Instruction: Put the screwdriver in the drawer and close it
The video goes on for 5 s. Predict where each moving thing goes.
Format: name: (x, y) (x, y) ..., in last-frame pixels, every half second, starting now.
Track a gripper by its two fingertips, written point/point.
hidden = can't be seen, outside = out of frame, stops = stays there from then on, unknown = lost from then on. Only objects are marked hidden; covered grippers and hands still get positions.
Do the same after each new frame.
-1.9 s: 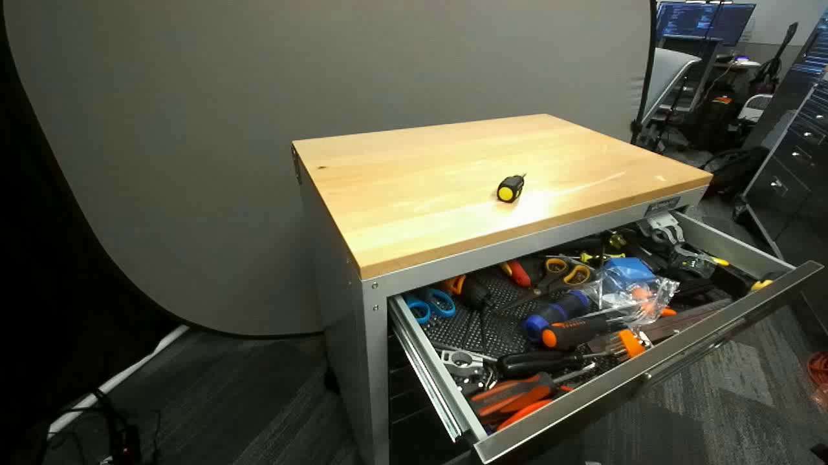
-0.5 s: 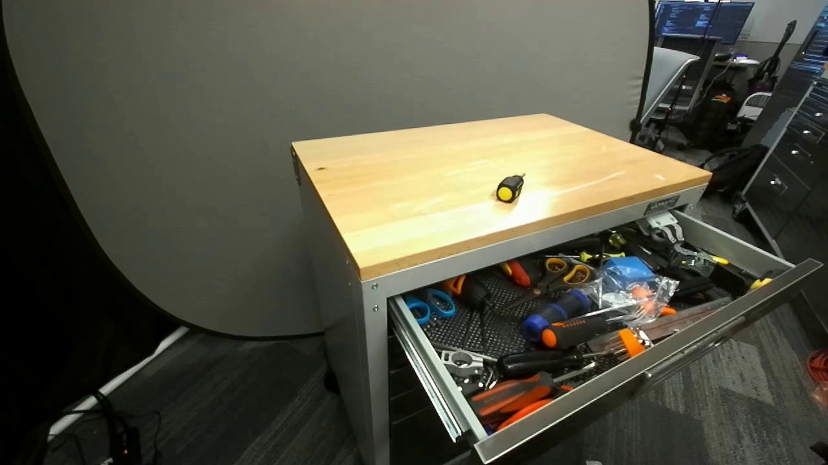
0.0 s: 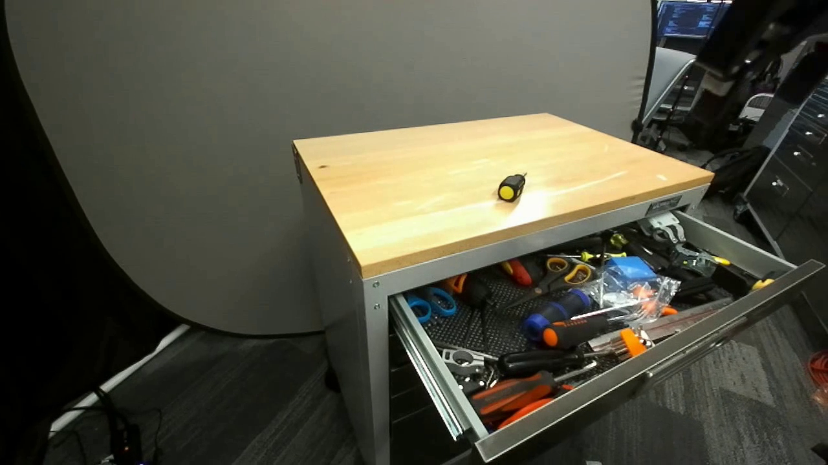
black and yellow stubby screwdriver: (512, 189) (512, 189) (512, 189) (512, 189) (512, 189) (513, 189) (525, 189) (578, 195) (635, 210) (658, 242) (644, 262)
gripper: (786, 101)/(707, 120) (674, 126)/(597, 117) (589, 158)/(521, 140) (544, 155)/(485, 135) (539, 159)/(486, 140) (537, 178)/(490, 168) (531, 183)/(512, 180) (567, 183)/(548, 183) (647, 198)/(624, 201) (690, 222)/(647, 228) (755, 216)/(685, 234)

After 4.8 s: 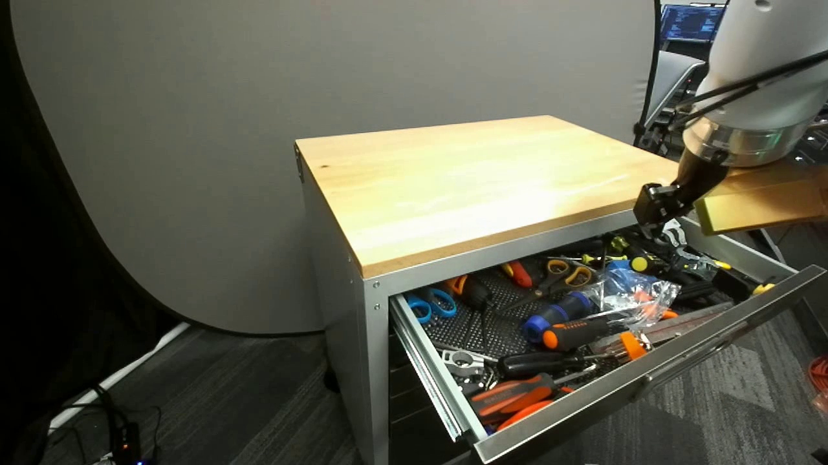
black and yellow stubby screwdriver: (644, 262) (644, 262) (644, 262) (644, 262) (644, 262) (638, 258) (614, 244) (603, 243) hidden hidden hidden
metal tool drawer with black front: (593, 323) (593, 323) (593, 323) (593, 323) (591, 322) (580, 316) (554, 297) (539, 286) (530, 281) (523, 277) (521, 276)
gripper: (721, 217)/(655, 230) (796, 229)/(731, 252) outside/(796, 294) outside/(823, 308) outside/(822, 326) (784, 323)/(783, 323) (730, 300)/(729, 300) (696, 284)/(694, 284) (663, 270)/(662, 270) (627, 264)/(626, 264) (646, 227)/(629, 230)

